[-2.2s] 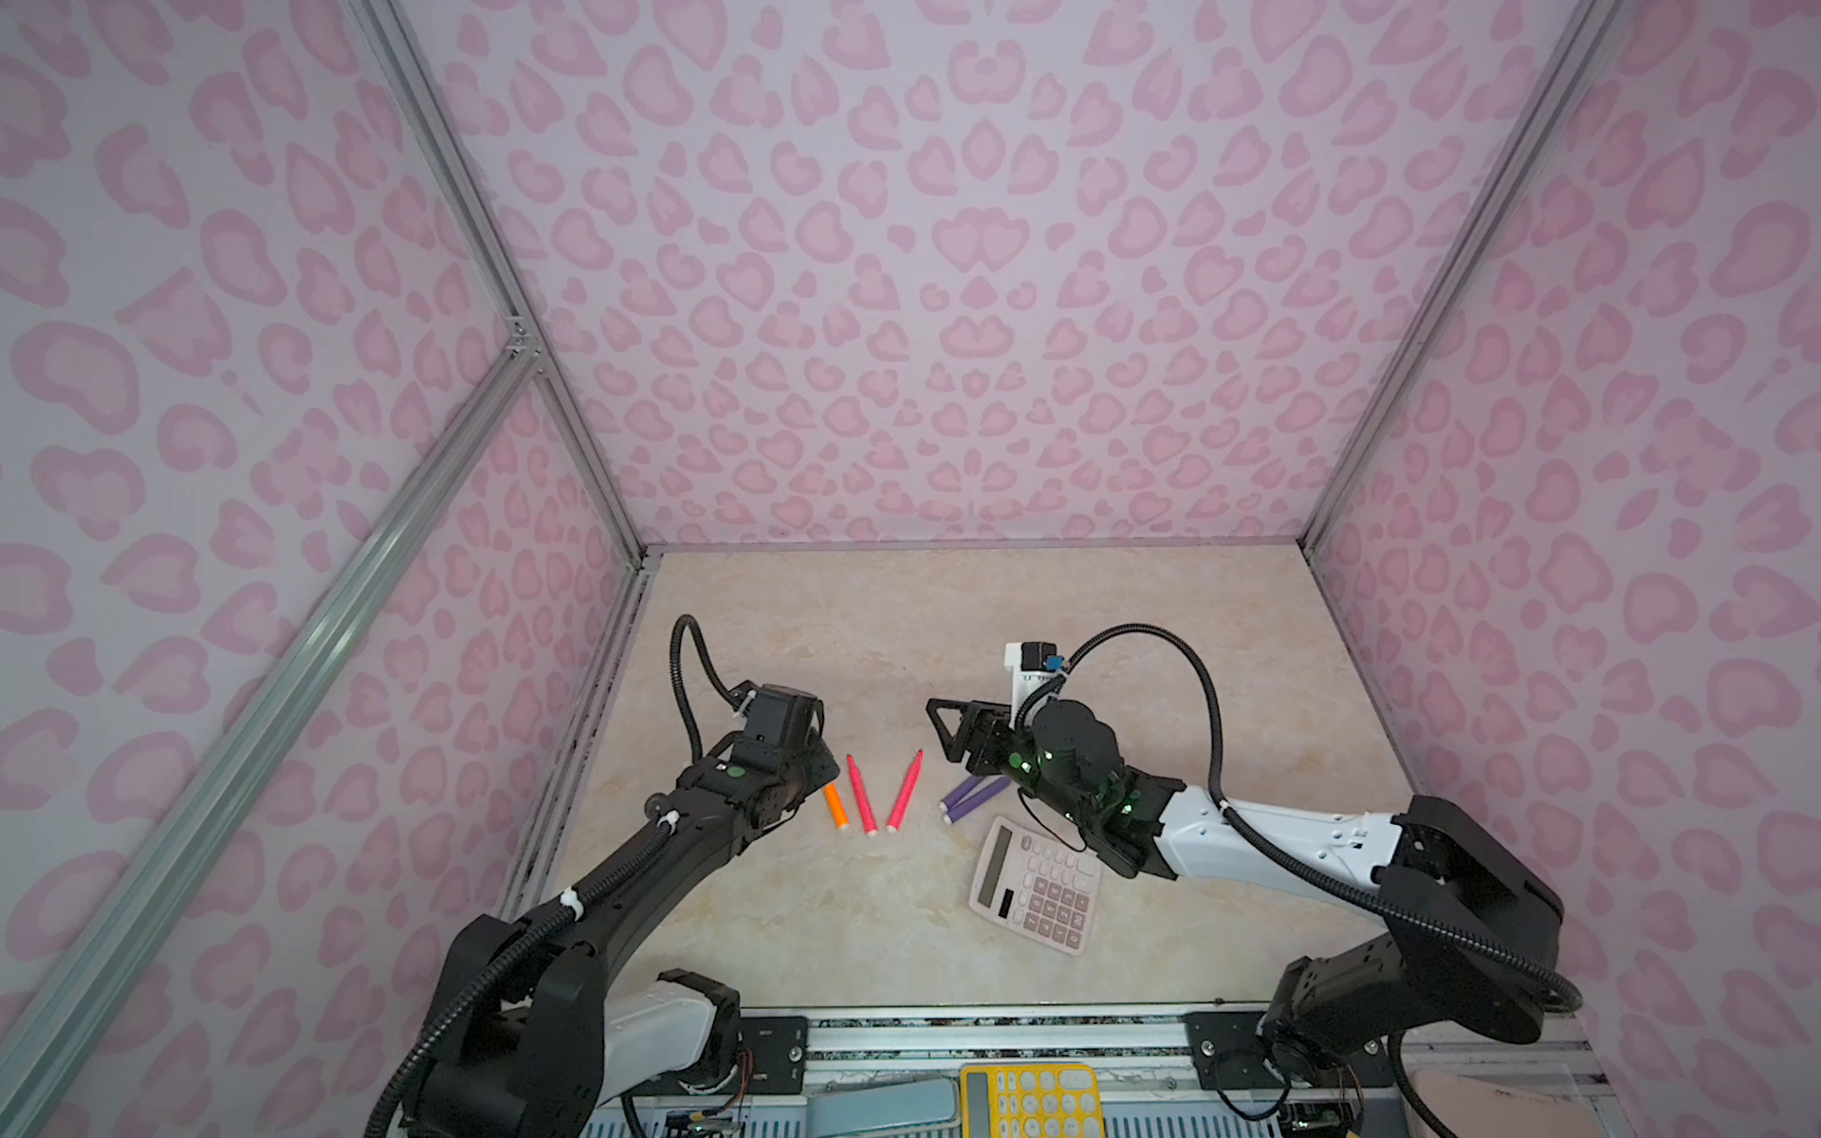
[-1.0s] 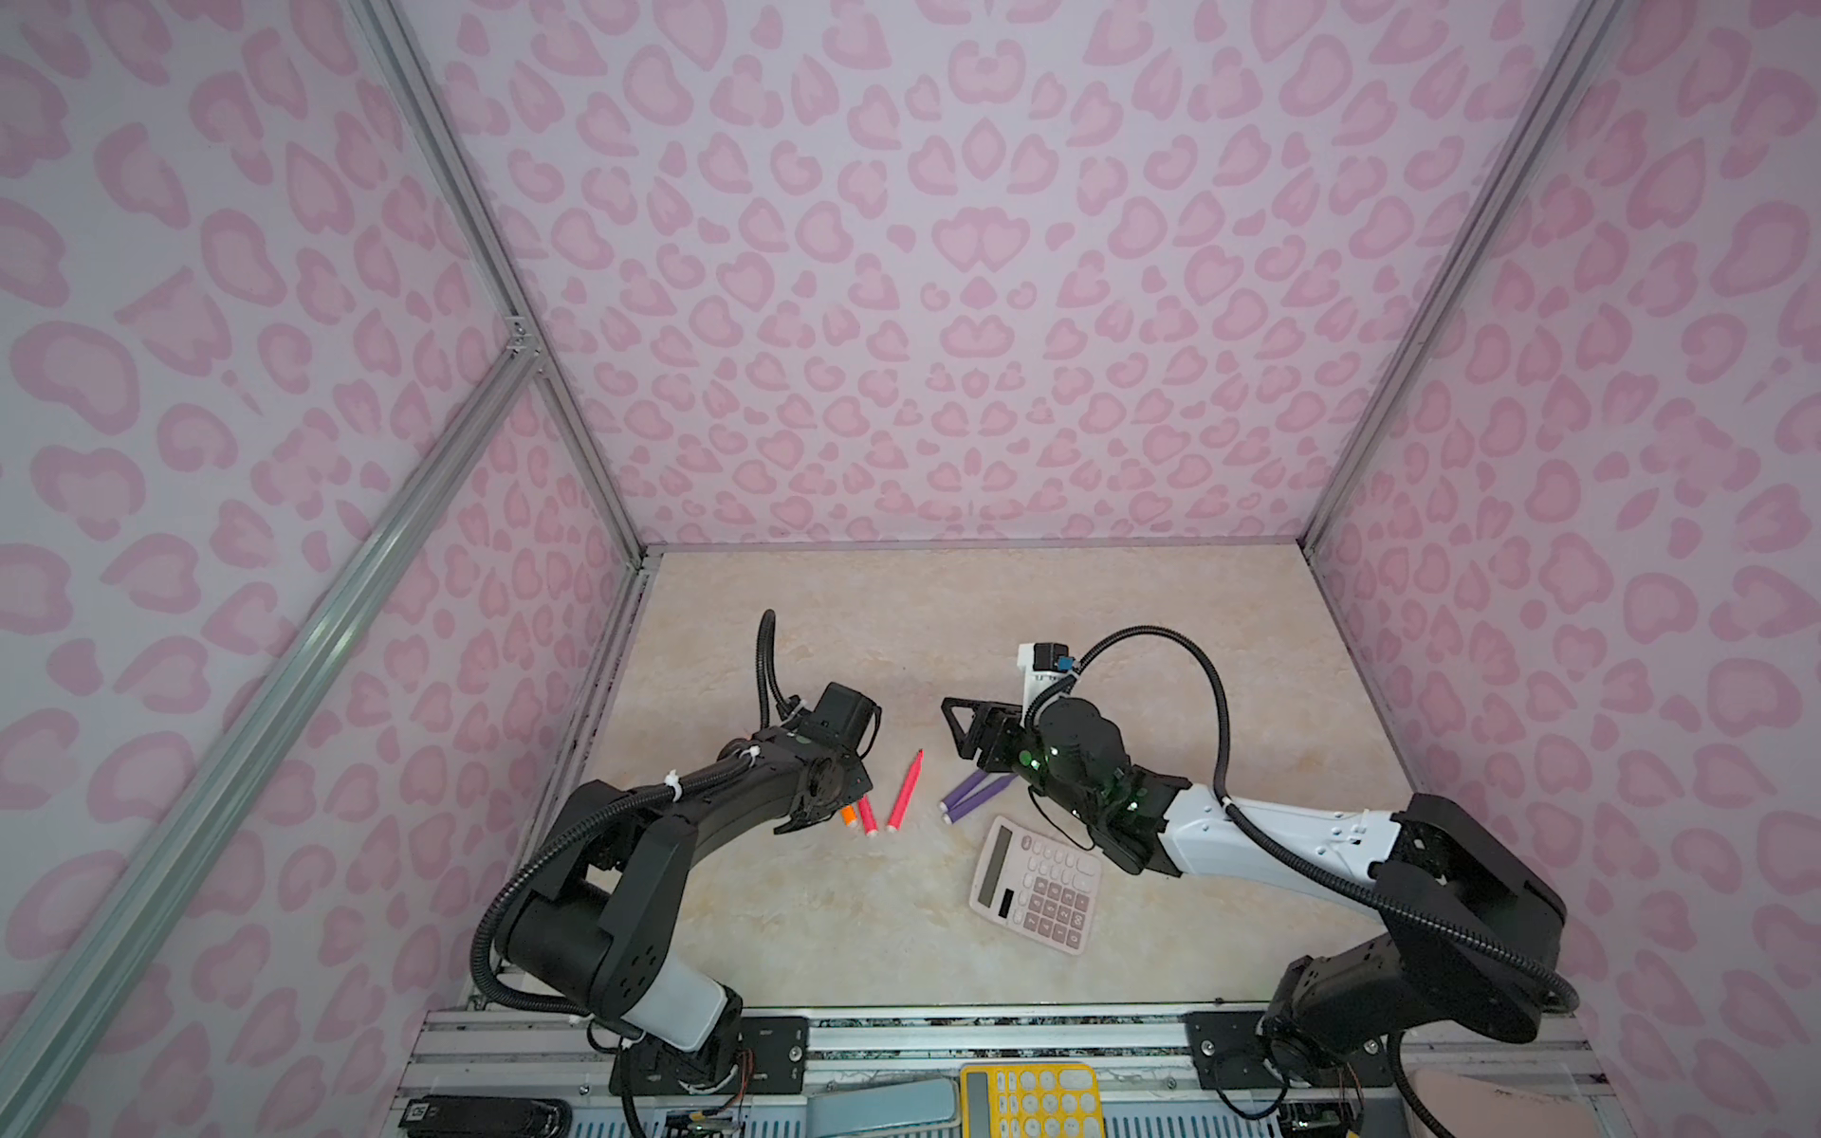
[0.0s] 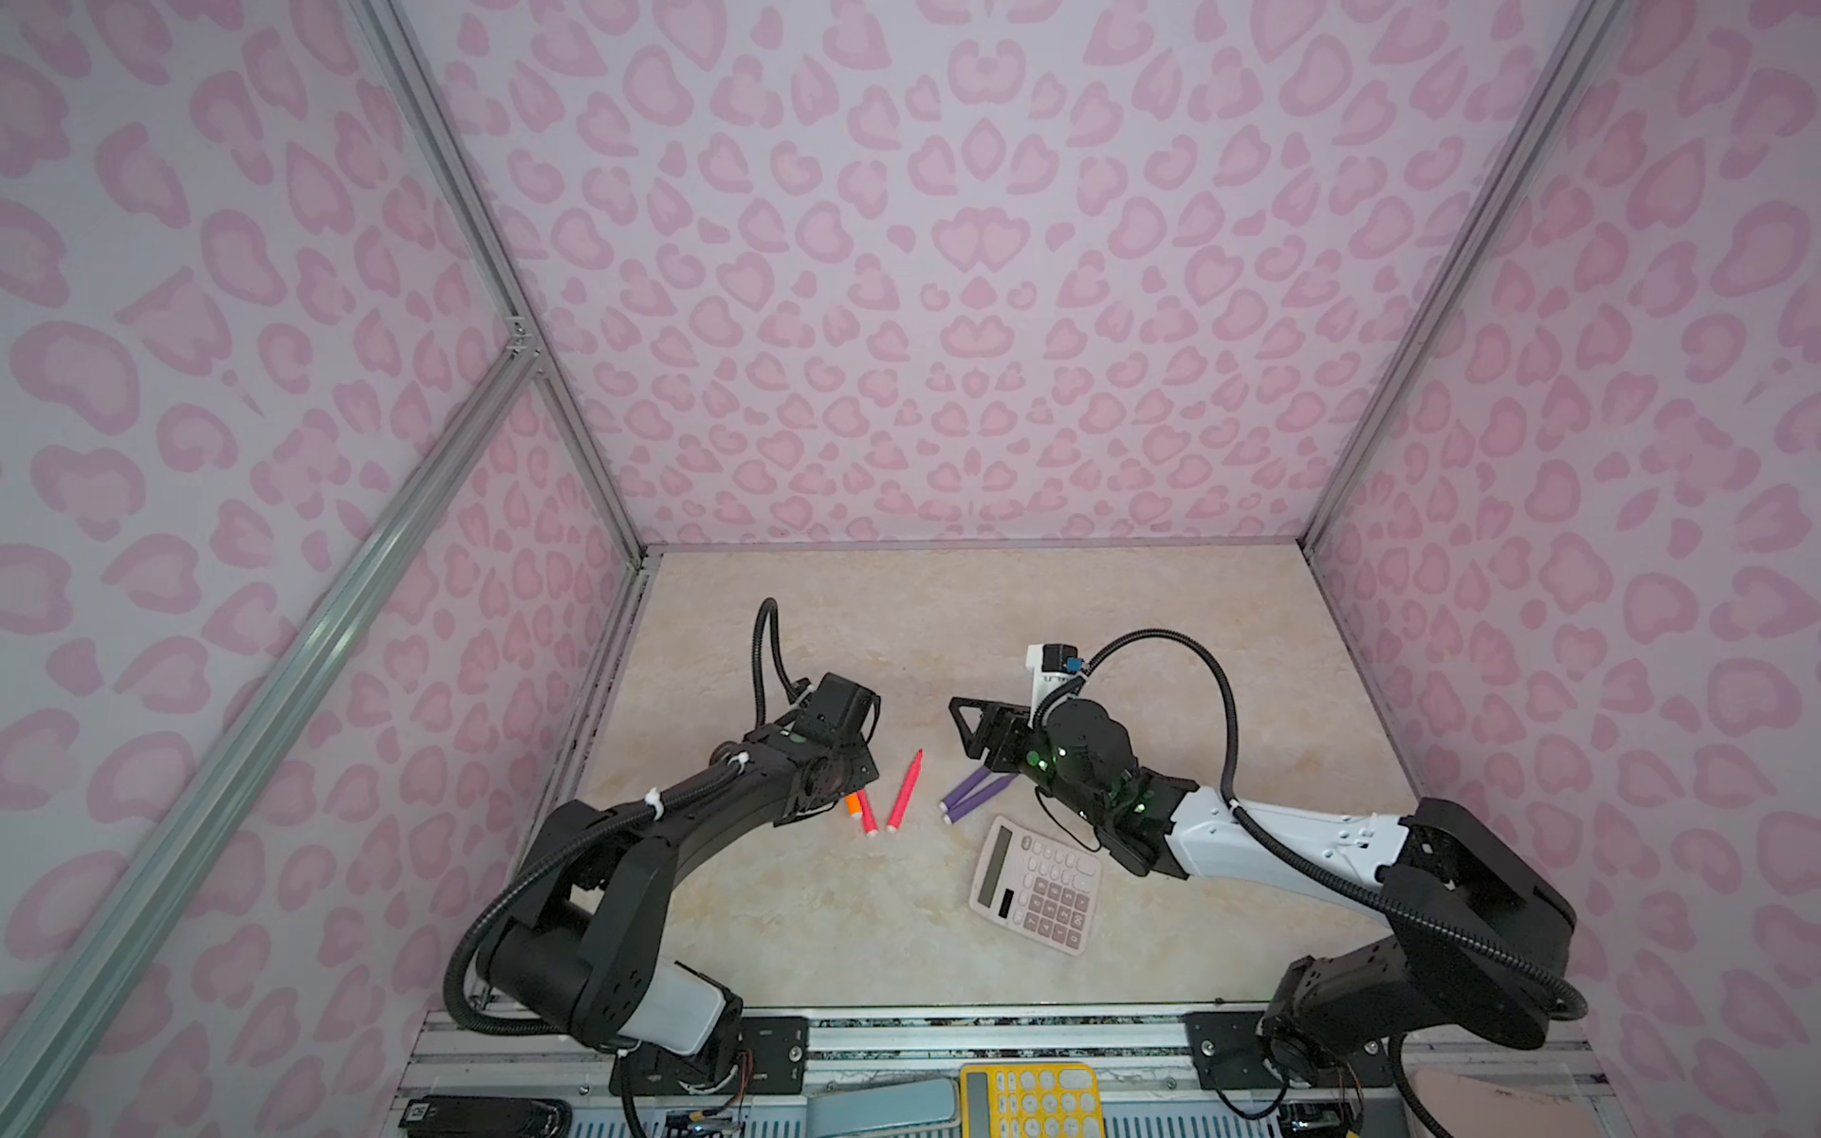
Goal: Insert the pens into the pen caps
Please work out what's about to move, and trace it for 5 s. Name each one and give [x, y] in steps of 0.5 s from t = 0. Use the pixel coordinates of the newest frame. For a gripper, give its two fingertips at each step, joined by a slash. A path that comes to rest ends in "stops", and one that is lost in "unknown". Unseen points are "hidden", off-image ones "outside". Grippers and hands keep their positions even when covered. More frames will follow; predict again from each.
orange pen: [845, 785] [876, 717] [914, 729] [939, 737] [939, 739] [930, 743] [886, 731] [843, 719] [817, 717] stops
robot's left gripper: [838, 774]/[848, 770] [872, 717]/[882, 717] [916, 717]/[924, 719] [942, 731]/[950, 734] [938, 729]/[946, 732] [937, 730]/[950, 734] [932, 728]/[942, 731] [832, 709]/[842, 708] [818, 710]/[829, 709] stops
robot's right gripper: [953, 702]/[992, 707] [939, 710]/[979, 713] [919, 709]/[954, 708] [922, 702]/[944, 702] [930, 700]/[933, 700] [928, 703]/[933, 703] [915, 703]/[940, 706] [953, 690]/[999, 698] [948, 690]/[986, 694] [937, 695]/[969, 696] [931, 697]/[962, 700]

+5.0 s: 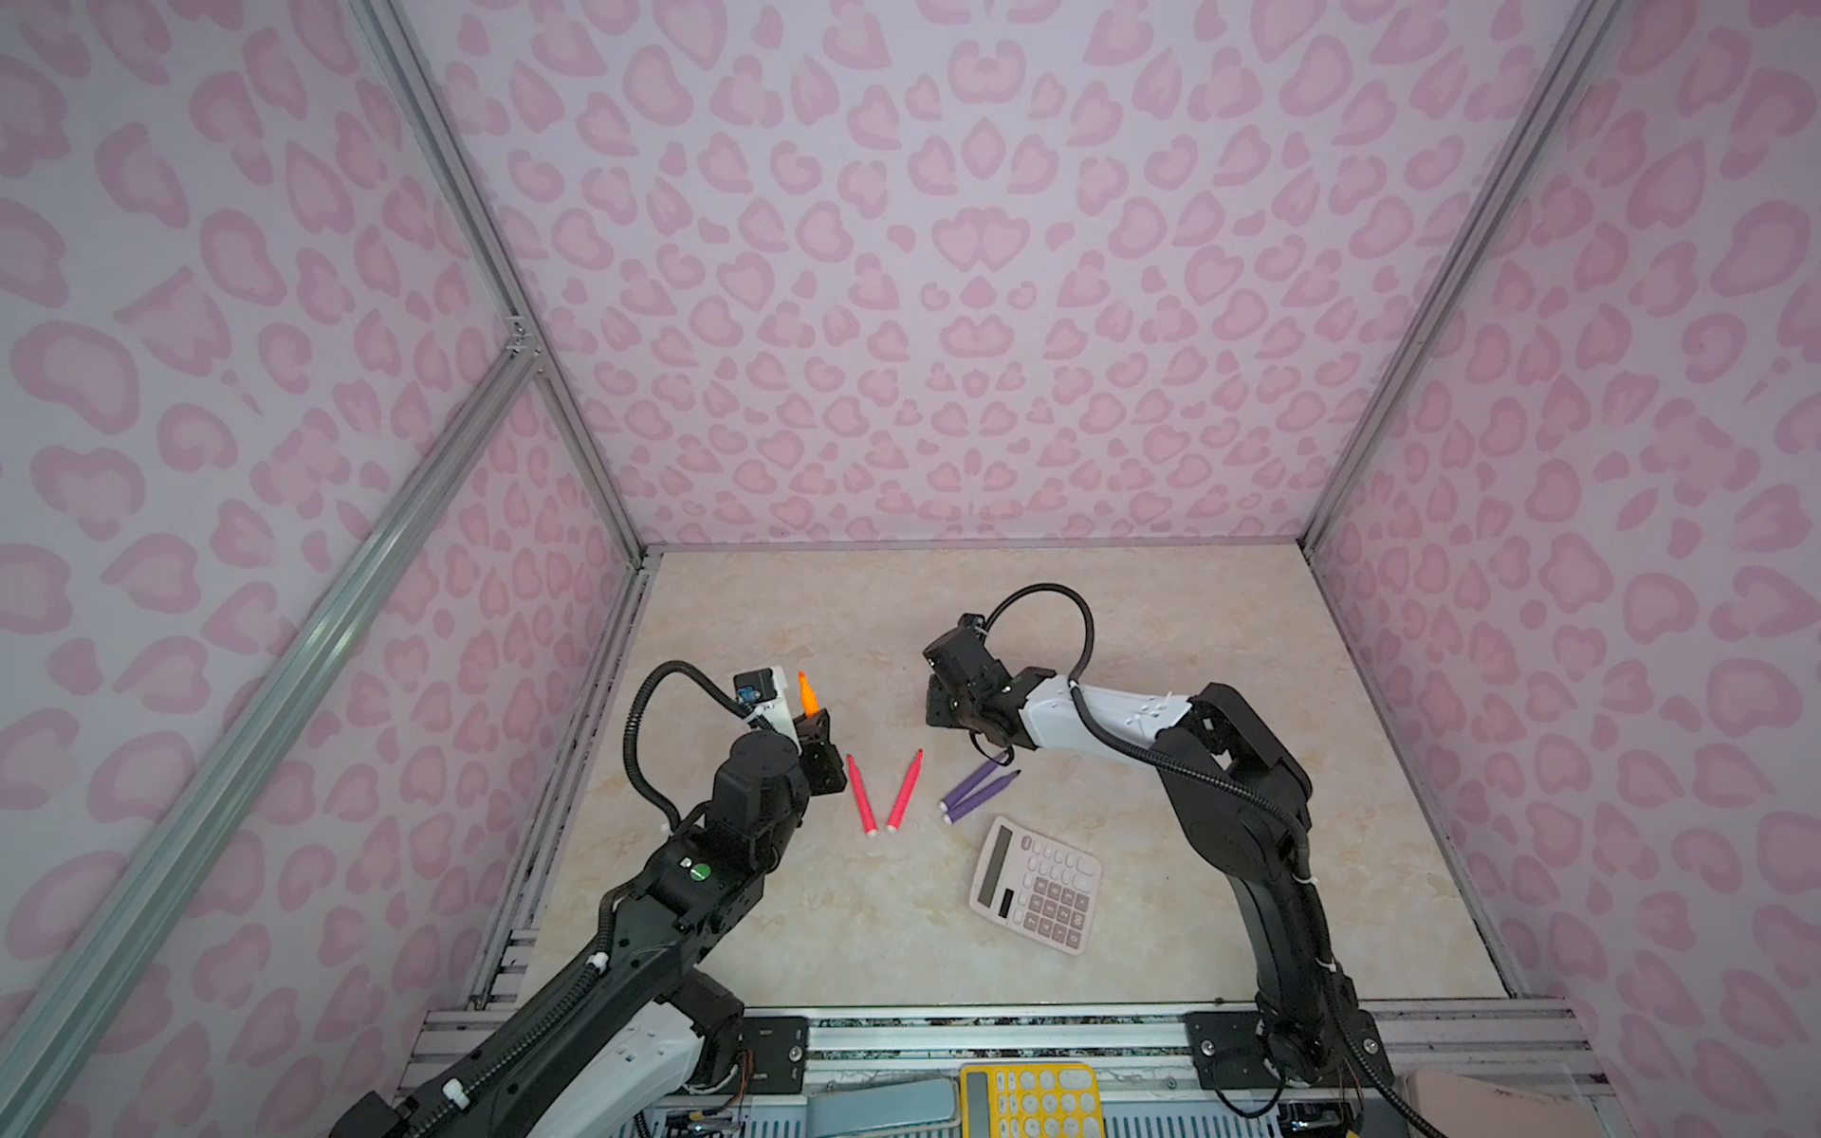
orange pen: [814, 717] [817, 717] [819, 717] [816, 717] [814, 717] [815, 717] [816, 717] [848, 747] [886, 769] [922, 787] [959, 805]
clear pen cap: [930, 728] hidden hidden hidden hidden hidden hidden hidden hidden hidden [1010, 697]
robot's left gripper: [813, 715]/[825, 713] [817, 713]/[829, 711] [816, 715]/[828, 713] [814, 714]/[826, 712] [814, 714]/[826, 712] [813, 713]/[824, 711] [815, 713]/[827, 711] [837, 714]/[847, 711] [872, 795]/[881, 796] [903, 806]/[911, 808] [965, 800]/[973, 803]
robot's right gripper: [931, 697]/[962, 700] [928, 702]/[956, 705] [926, 702]/[949, 703] [931, 700]/[951, 700] [932, 700]/[948, 700] [933, 703]/[948, 703] [942, 703]/[950, 703] [976, 676]/[984, 677] [1014, 687]/[1022, 687] stops

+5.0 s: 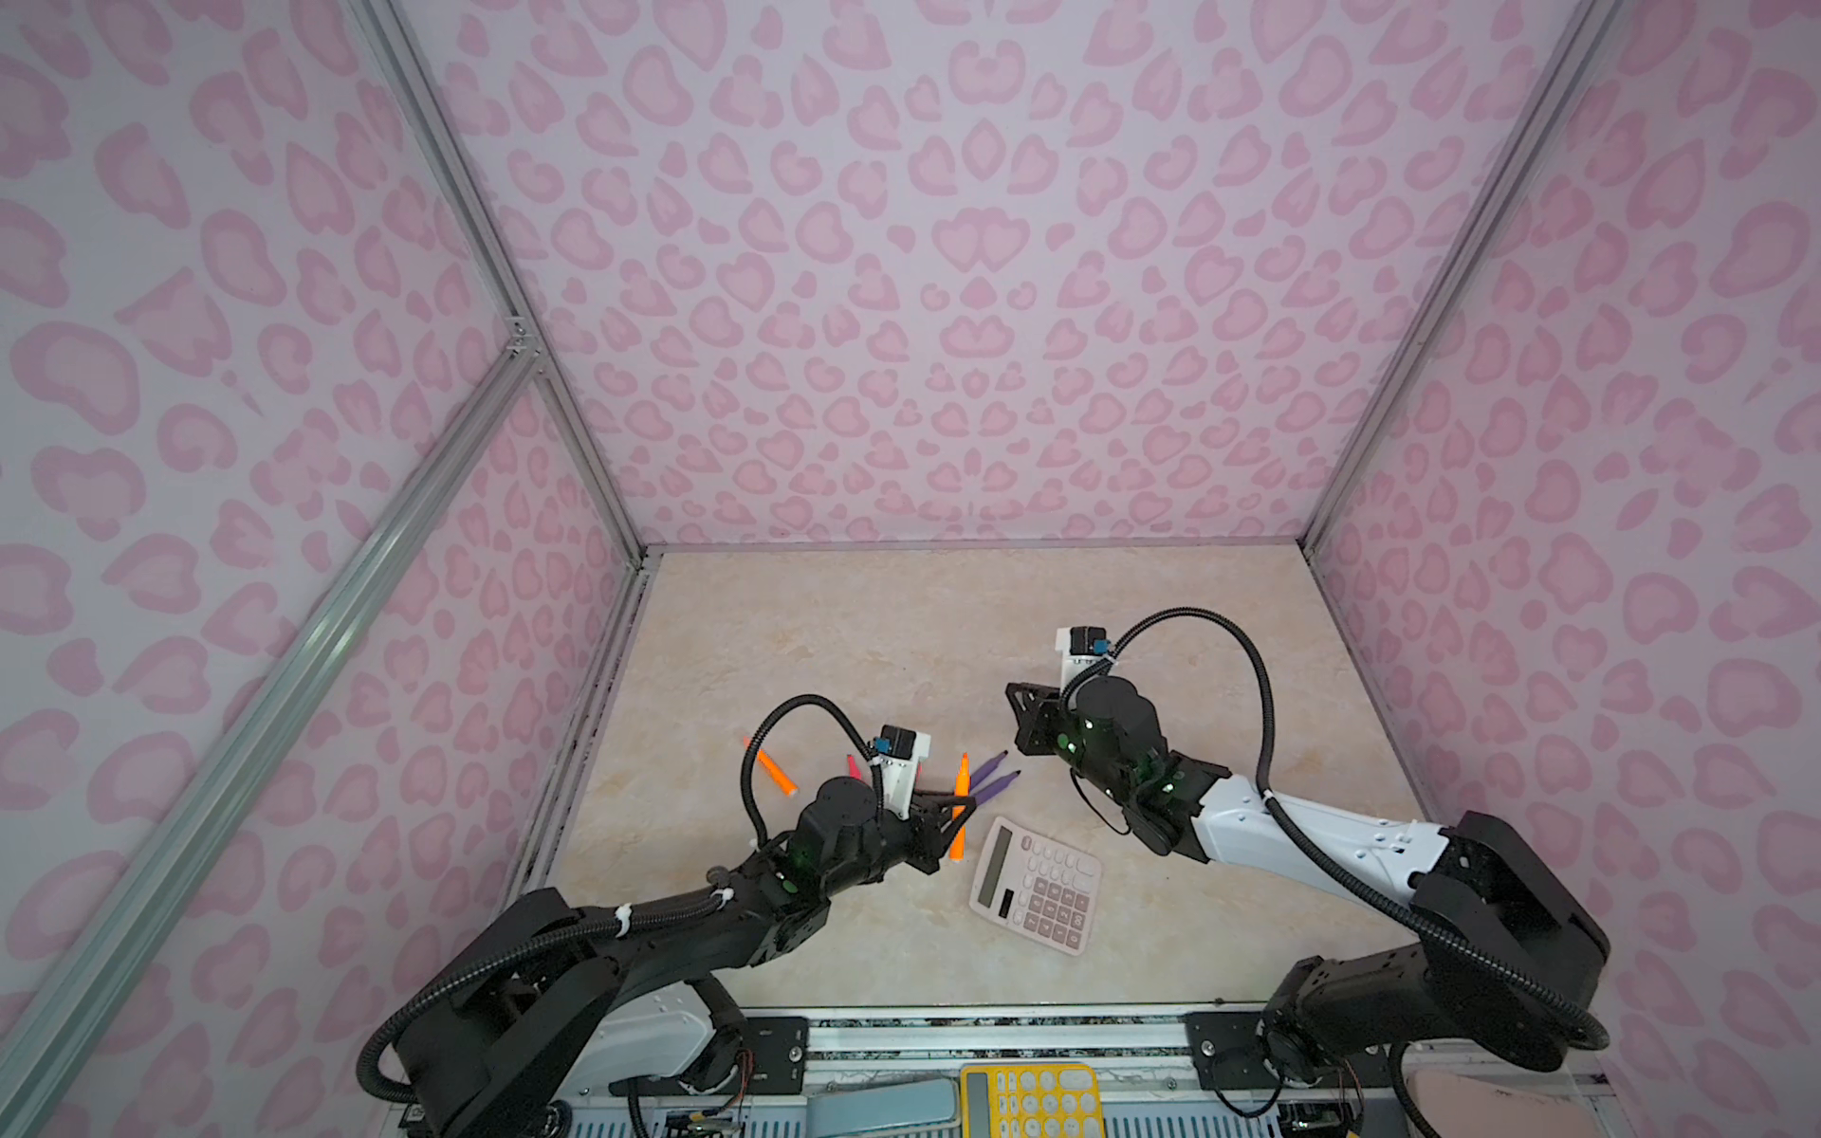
orange pen: [959, 805] [968, 769] [936, 745] [947, 752] [958, 758] [964, 762] [958, 758] [951, 758] [944, 757] stops
clear pen cap: [1010, 697] [1008, 683] [1019, 657] [992, 662] [977, 671] [969, 673] [964, 682] [957, 687] [950, 690] stops
robot's left gripper: [965, 800]/[973, 803] [984, 739]/[993, 741] [939, 745]/[949, 747] [953, 750]/[963, 753] [963, 752]/[972, 756] [967, 754]/[976, 758] [963, 750]/[972, 753] [957, 748]/[966, 751] [946, 745]/[956, 748] stops
robot's right gripper: [1009, 688]/[1017, 688] [1005, 655]/[1012, 656] [1016, 650]/[1023, 651] [992, 652]/[999, 652] [974, 662]/[980, 662] [966, 666]/[972, 666] [961, 681]/[967, 681] [957, 681]/[962, 682] [940, 684]/[946, 685] [941, 704]/[946, 704] [937, 703]/[954, 701]

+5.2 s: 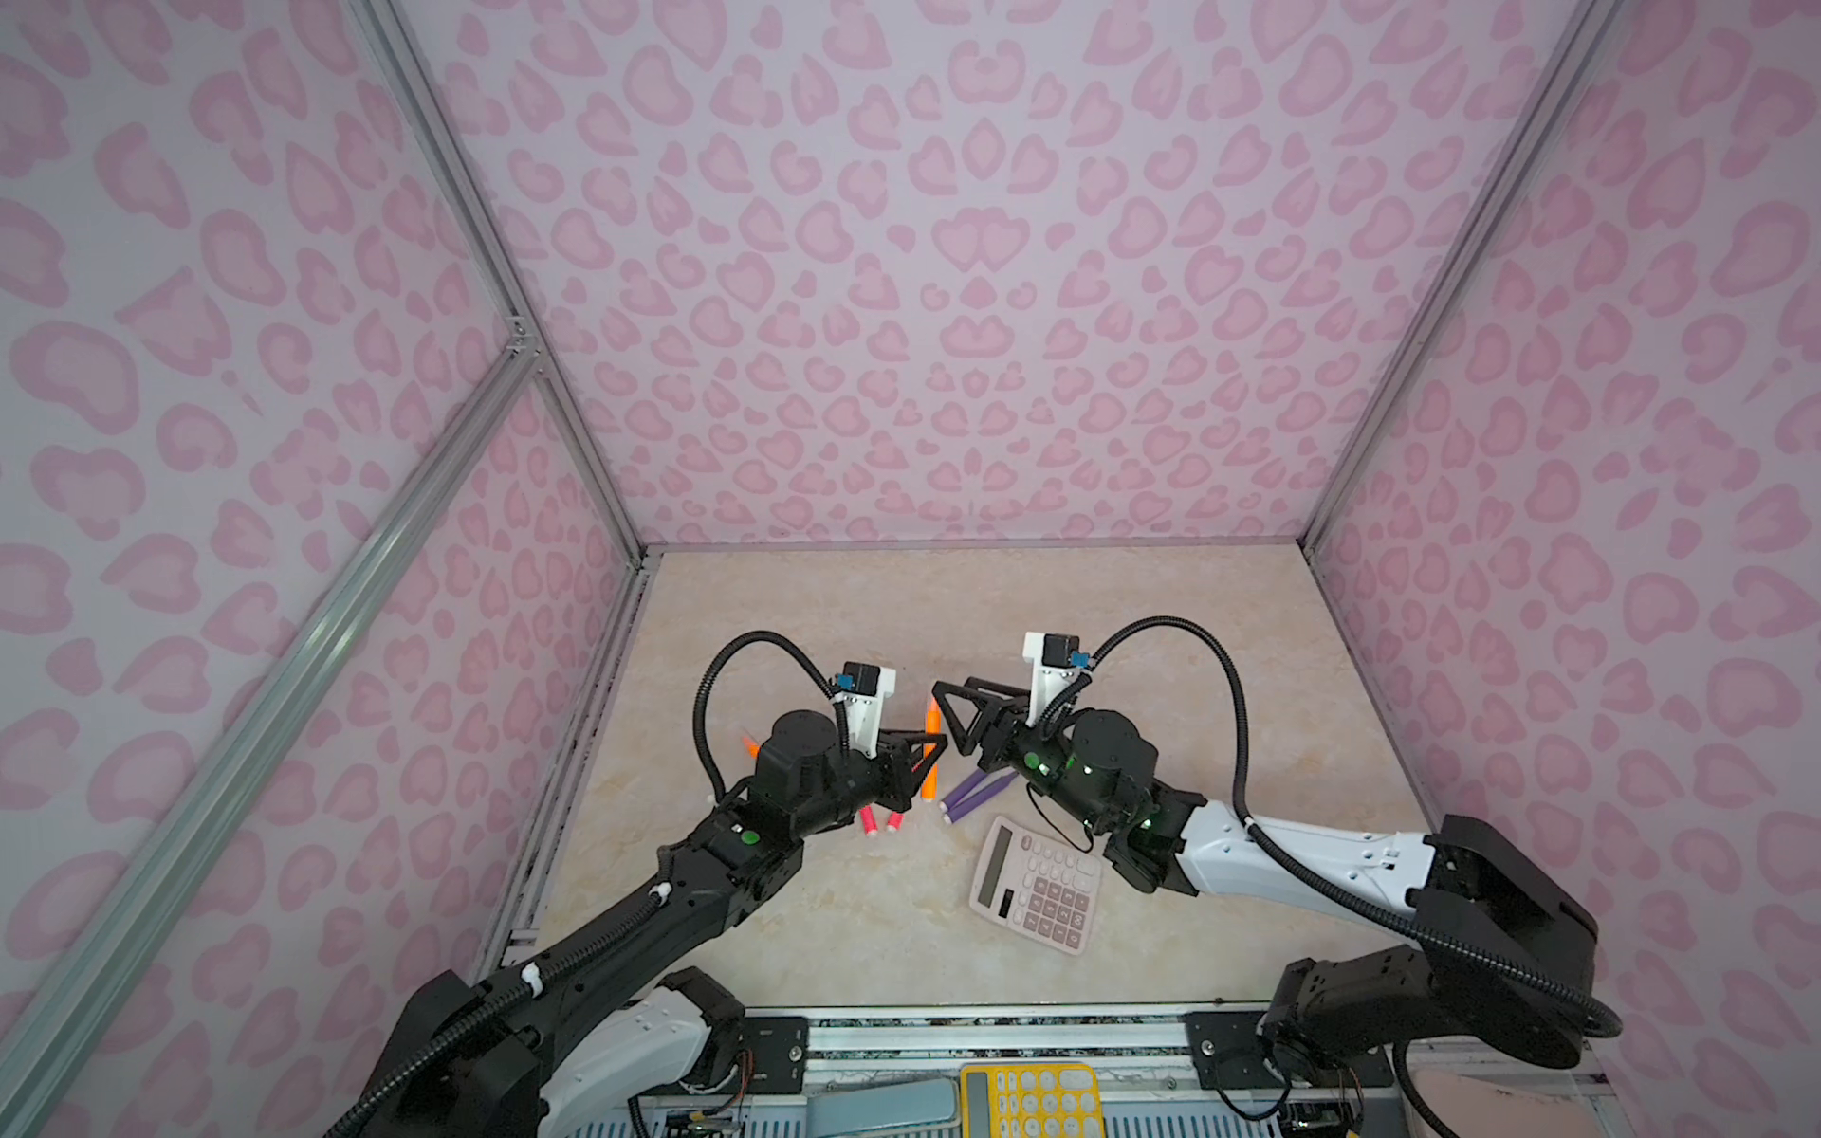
orange pen: [930, 748] [939, 750] [949, 751] [929, 760] [909, 773] [898, 777] [893, 783] [892, 789] [850, 843] [774, 947] [774, 947]
clear pen cap: [939, 697] [943, 689] [947, 682] [929, 687] [910, 699] [904, 704] [900, 710] [904, 714] hidden hidden [1050, 993]
robot's left gripper: [936, 737]/[945, 740] [958, 740]/[967, 743] [954, 741]/[963, 745] [929, 747]/[938, 750] [906, 755]/[915, 758] [898, 758]/[907, 760] [894, 761]/[902, 762] [894, 769]/[902, 769] [852, 703]/[853, 703] [798, 711]/[799, 711] [776, 722]/[812, 711]
robot's right gripper: [937, 686]/[966, 683] [939, 664]/[963, 665] [945, 671]/[947, 671] [919, 682]/[924, 682] [903, 696]/[907, 696] [898, 702]/[903, 702] [894, 705]/[899, 705] [894, 723]/[899, 723] [880, 722]/[911, 721] [915, 692]/[953, 694] [951, 664]/[990, 666]

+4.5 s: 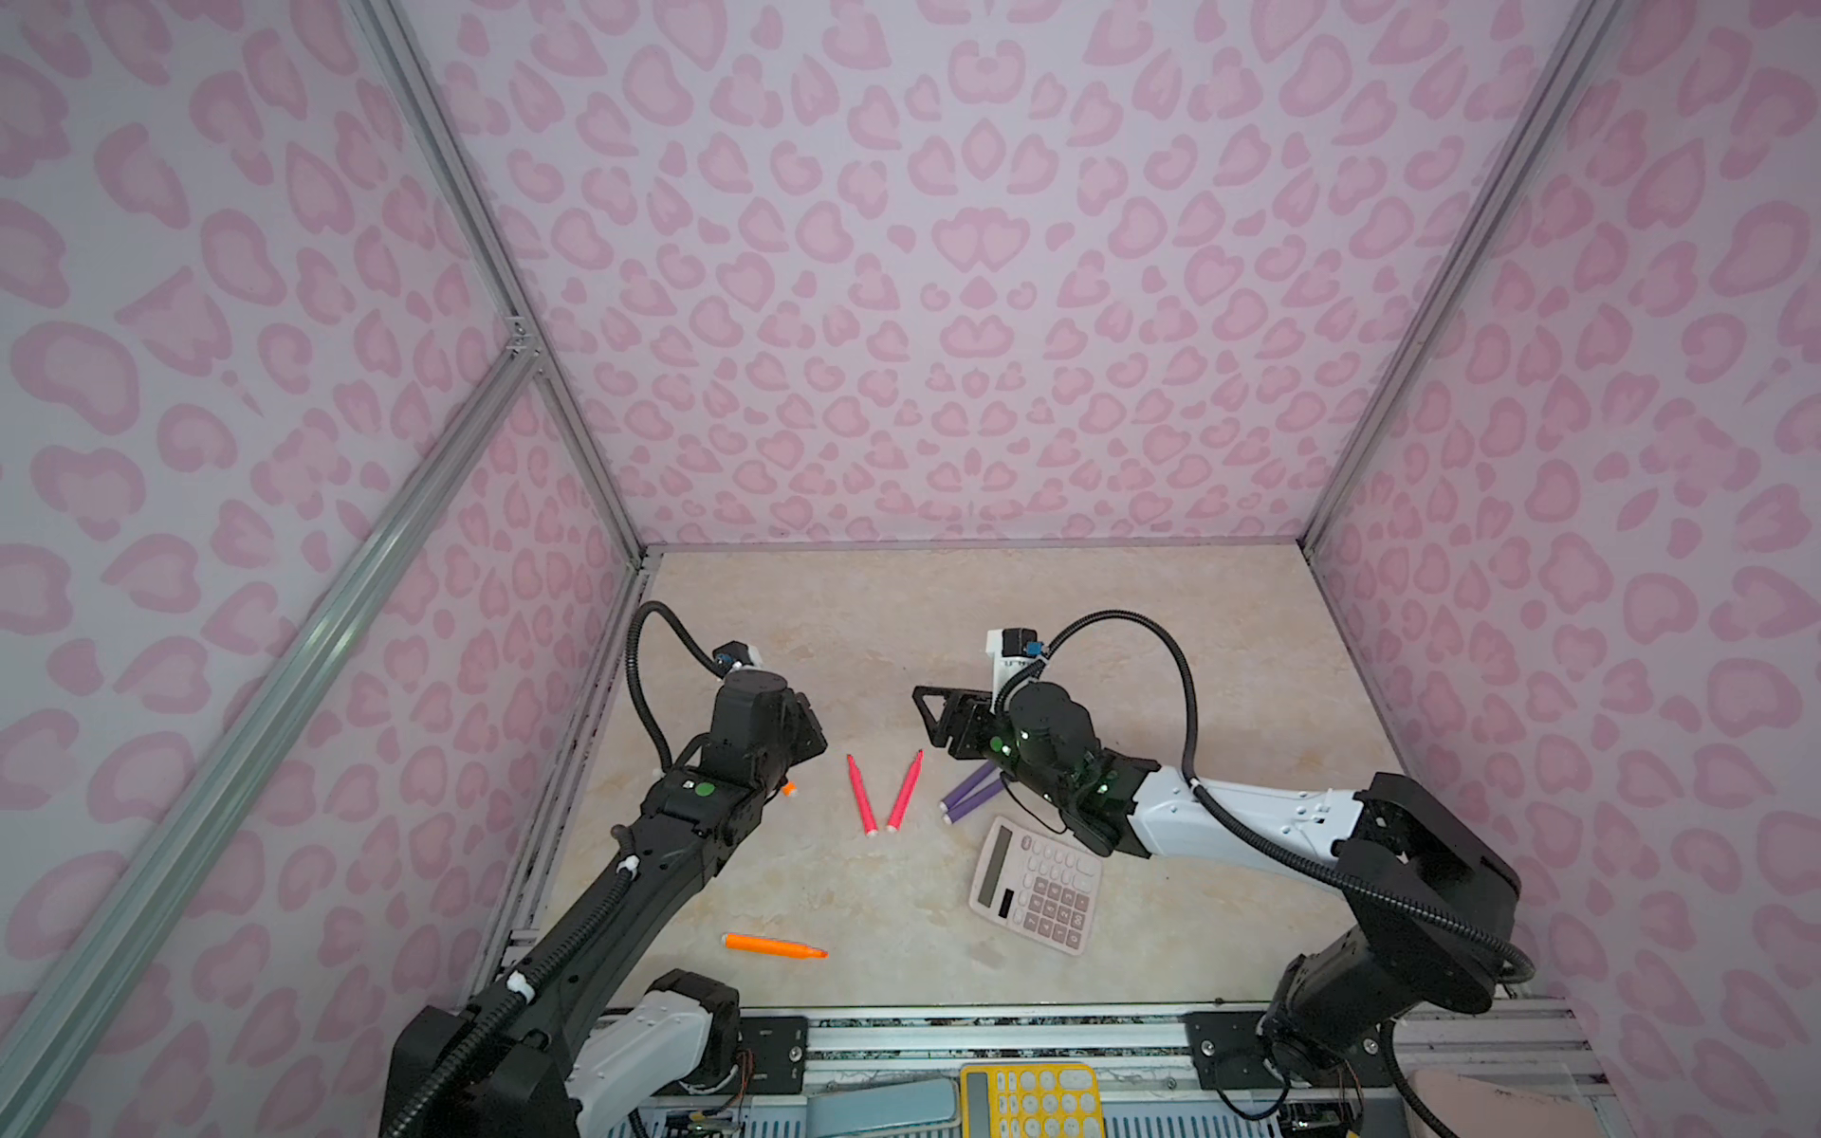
robot's left gripper: [798, 711]/[799, 711] [776, 722]/[812, 711] [781, 762]/[826, 755] [803, 789]/[842, 777] [769, 771]/[813, 761] [754, 764]/[800, 754] [747, 765]/[794, 754] stops
robot's right gripper: [915, 692]/[953, 694] [951, 664]/[990, 666] [988, 658]/[1028, 662] [1022, 791]/[1063, 799] [1037, 875]/[1079, 885] [1029, 931]/[1075, 940] [1036, 980]/[1084, 986] [1032, 1000]/[1079, 1006] [1024, 992]/[1062, 996] [1032, 982]/[1059, 984] [1039, 984]/[1053, 985]

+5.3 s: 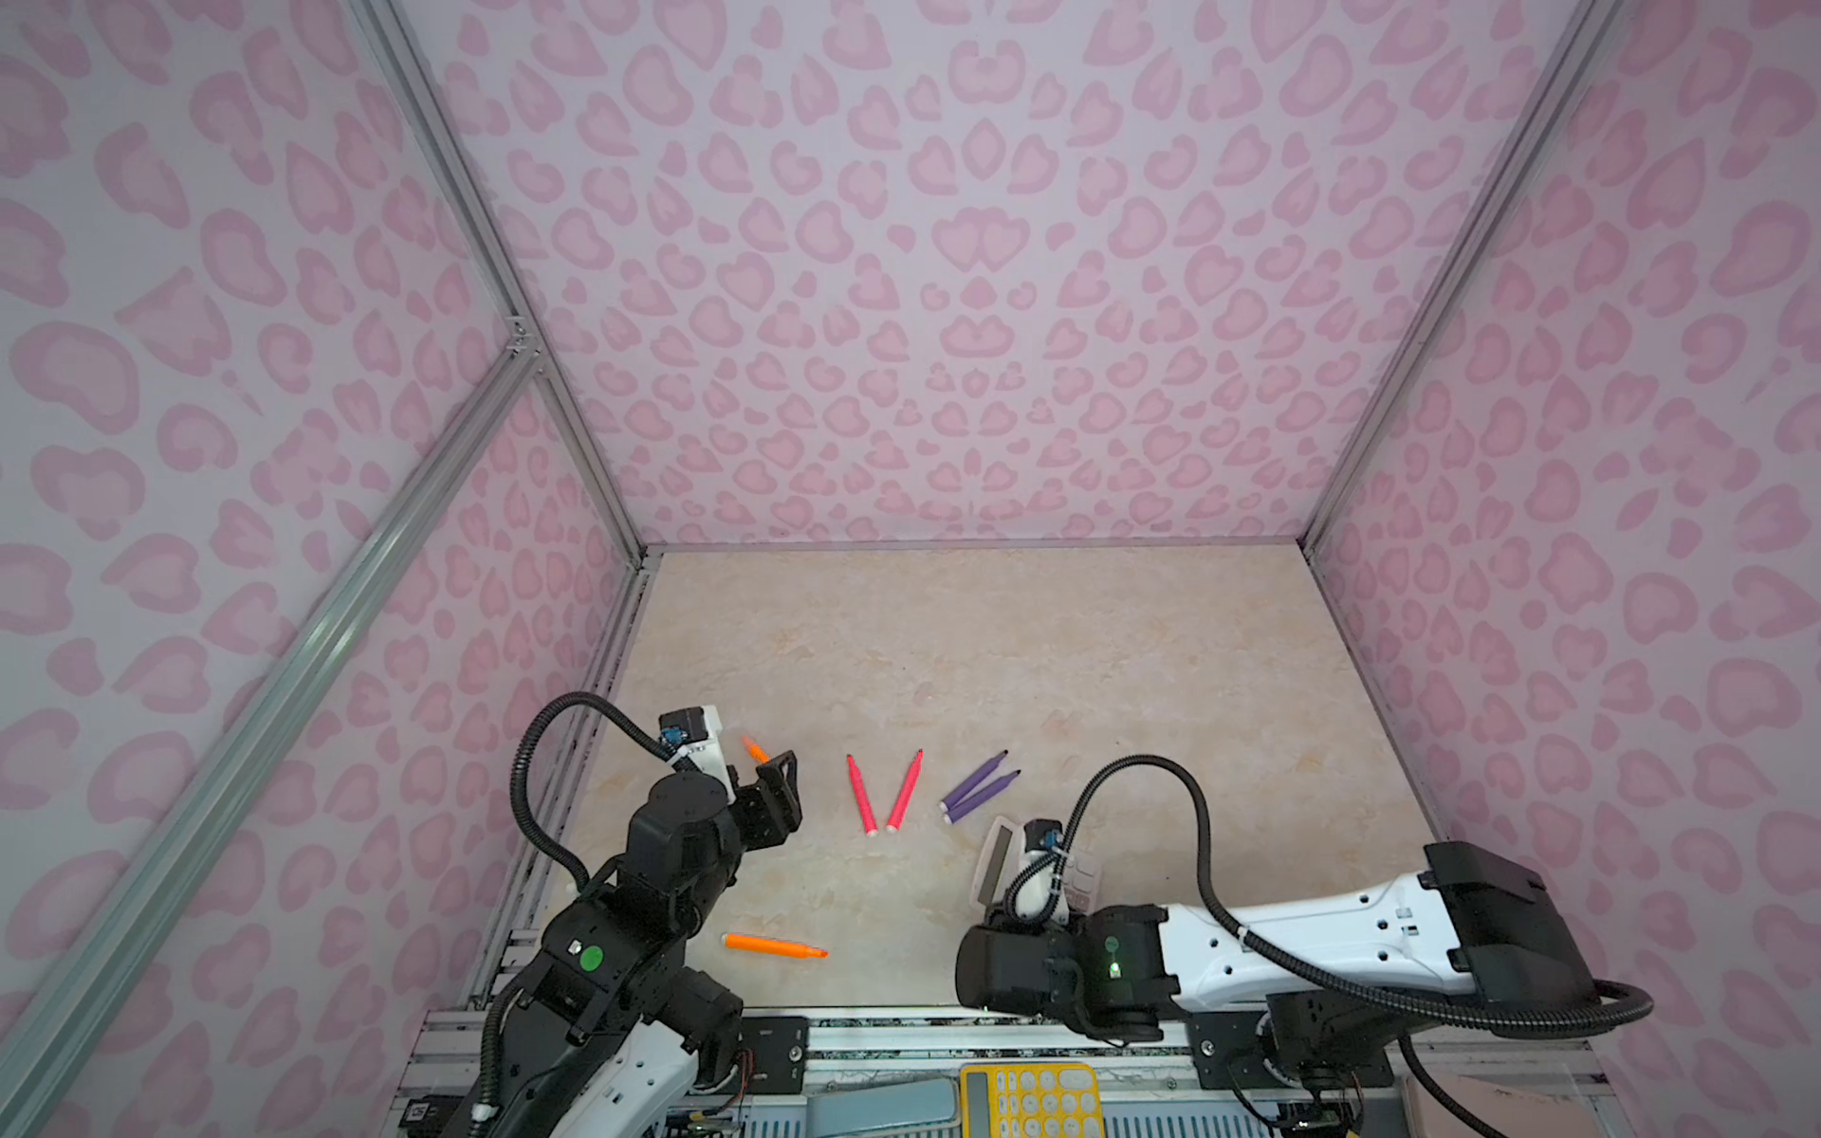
orange pen: [774, 947] [774, 947] [774, 947] [774, 947] [774, 947] [774, 947] [774, 947] [777, 942] hidden hidden [976, 740]
clear pen cap: hidden hidden [1067, 754] [1054, 762] [1049, 760] [1049, 756] [1054, 754] [1058, 752] [1073, 744] [1096, 744] [1110, 745]
robot's left gripper: [737, 767]/[792, 755] [763, 724]/[819, 740] [786, 781]/[809, 839] [753, 891]/[755, 957] [763, 914]/[756, 980] [778, 912]/[770, 973] [777, 919]/[770, 968] [771, 933]/[769, 951] [862, 825]/[863, 833] [952, 720]/[959, 726] [977, 750]/[986, 753]
robot's right gripper: [996, 910]/[1002, 910] [1026, 747]/[1031, 747] [1063, 748]/[1068, 747] [1046, 751]/[1051, 750] [1048, 751]/[1052, 751] [1048, 751]/[1053, 751] [1052, 750]/[1056, 750] [1054, 751]/[1058, 751] [1067, 744]/[1071, 745] [1095, 722]/[1099, 722] [1114, 780]/[1119, 782]

